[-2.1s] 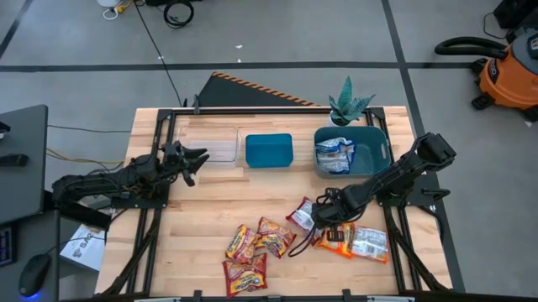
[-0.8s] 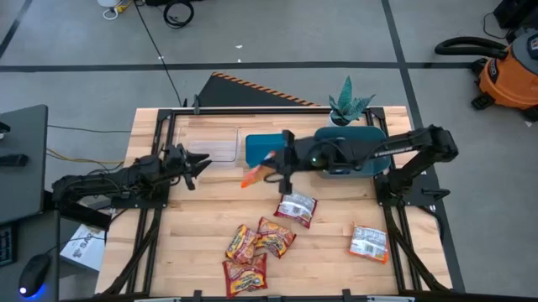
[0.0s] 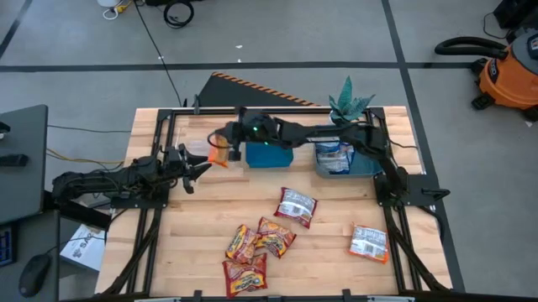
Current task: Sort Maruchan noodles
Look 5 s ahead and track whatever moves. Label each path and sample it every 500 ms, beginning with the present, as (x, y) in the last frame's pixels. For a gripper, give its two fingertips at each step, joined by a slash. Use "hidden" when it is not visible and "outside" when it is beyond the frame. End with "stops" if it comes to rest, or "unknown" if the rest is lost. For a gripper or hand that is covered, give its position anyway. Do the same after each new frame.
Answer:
robot's left gripper: (210, 159)/(212, 165) (210, 157)/(211, 163) (209, 157)/(211, 163) (209, 157)/(211, 163) (210, 157)/(211, 163) (208, 170)/(206, 177) (214, 174)/(212, 180) (215, 169)/(214, 176) (211, 158)/(213, 167) stops
robot's right gripper: (215, 132)/(215, 132) (228, 125)/(229, 124) (229, 131)/(231, 124) (248, 152)/(249, 145) (288, 171)/(289, 163) (278, 193)/(278, 185) (299, 207)/(297, 199) (327, 226)/(327, 219) (342, 229)/(344, 222) (355, 228)/(358, 222) (360, 230)/(360, 229)

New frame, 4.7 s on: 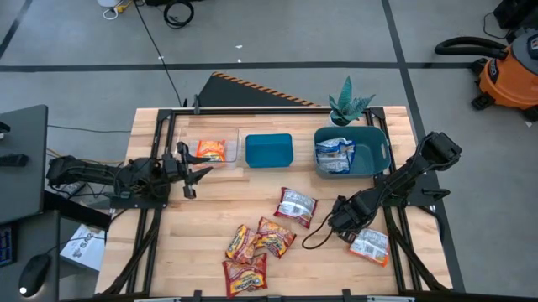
orange and white noodle packet: (370, 245) hidden hidden (262, 162) (239, 154) (225, 147) (228, 146) stops
robot's left gripper: (211, 159)/(213, 167) (213, 161)/(214, 169) (213, 161)/(214, 168) (213, 161)/(214, 168) (217, 183)/(215, 189) (215, 190)/(213, 197) (216, 185)/(215, 192) (216, 179)/(216, 186) (214, 168)/(215, 176) (210, 161)/(212, 170) (209, 160)/(211, 169)
robot's right gripper: (355, 228)/(358, 223) (355, 227)/(355, 227) (320, 196)/(320, 196) (270, 167)/(270, 167) (229, 146)/(229, 146) (203, 125)/(203, 125) (233, 134)/(234, 129) (258, 164)/(258, 159) (277, 203)/(276, 198) (271, 218)/(269, 210) (275, 219)/(273, 212)

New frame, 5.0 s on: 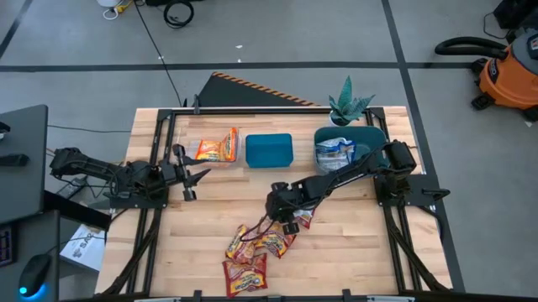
dark red and white noodle packet: (296, 207) (297, 208) (297, 209) (299, 209) (294, 208) hidden hidden hidden hidden (272, 148) (271, 150)
robot's right gripper: (275, 219)/(273, 212) (275, 216)/(274, 213) (275, 218)/(273, 212) (277, 215)/(276, 211) (273, 207)/(273, 207) (267, 179)/(267, 179) (269, 147)/(269, 147) (263, 126)/(263, 126) (249, 130)/(249, 130) (280, 139)/(280, 139) (283, 148)/(284, 146)

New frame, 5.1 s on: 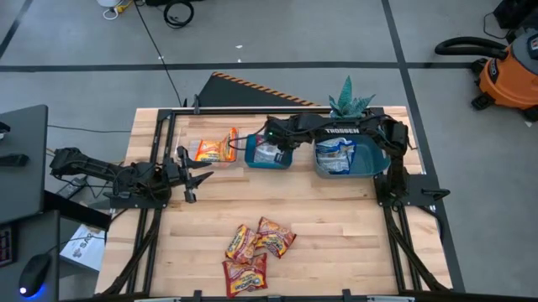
red and yellow noodle packet: (243, 244) (243, 244) (243, 244) (243, 244) (243, 244) (243, 244) (241, 245) (239, 246) (240, 246) (240, 235) (243, 188)
robot's right gripper: (283, 147)/(284, 144) (265, 150)/(266, 145) (276, 148)/(278, 144) (255, 184)/(255, 180) (261, 221)/(260, 214) (260, 239)/(258, 230) (259, 240)/(257, 230) (257, 243)/(255, 235) (254, 239)/(253, 235) (251, 230)/(251, 230) (248, 187)/(248, 187)

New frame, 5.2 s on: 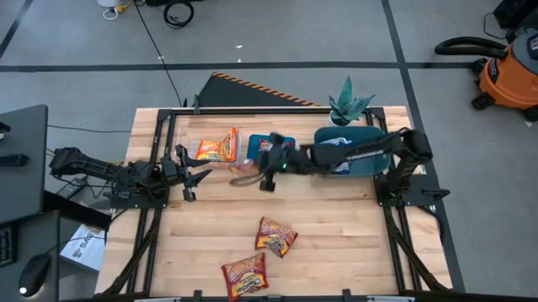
red and yellow noodle packet: (245, 169) (249, 161) (254, 153) (259, 145) (260, 147) (262, 148) (265, 148) stops
robot's right gripper: (252, 162)/(252, 162) (256, 141)/(256, 140) (262, 144)/(262, 144) (284, 149)/(284, 148) (255, 136)/(256, 134) (263, 146)/(264, 144) (254, 145)/(255, 143) (261, 209)/(261, 206) (261, 229)/(261, 219) (252, 242)/(250, 231) (258, 255)/(254, 245)

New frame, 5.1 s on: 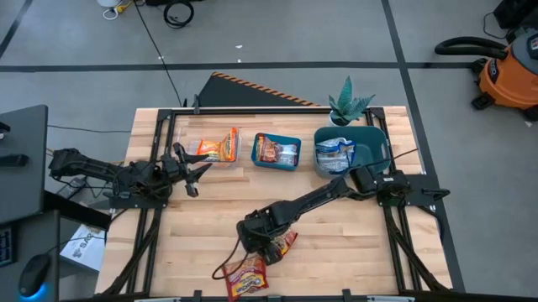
red and yellow noodle packet: (276, 237) (280, 237) (275, 222) hidden (290, 149) (288, 151) (284, 150) (289, 150) stops
robot's right gripper: (259, 255)/(254, 245) (262, 246)/(260, 242) (262, 214)/(262, 214) (273, 157)/(273, 157) (289, 137)/(289, 136) (269, 145)/(269, 145) (258, 145)/(258, 145) (277, 144)/(278, 144) (268, 150)/(270, 144) (276, 161)/(278, 154) (278, 140)/(281, 133)

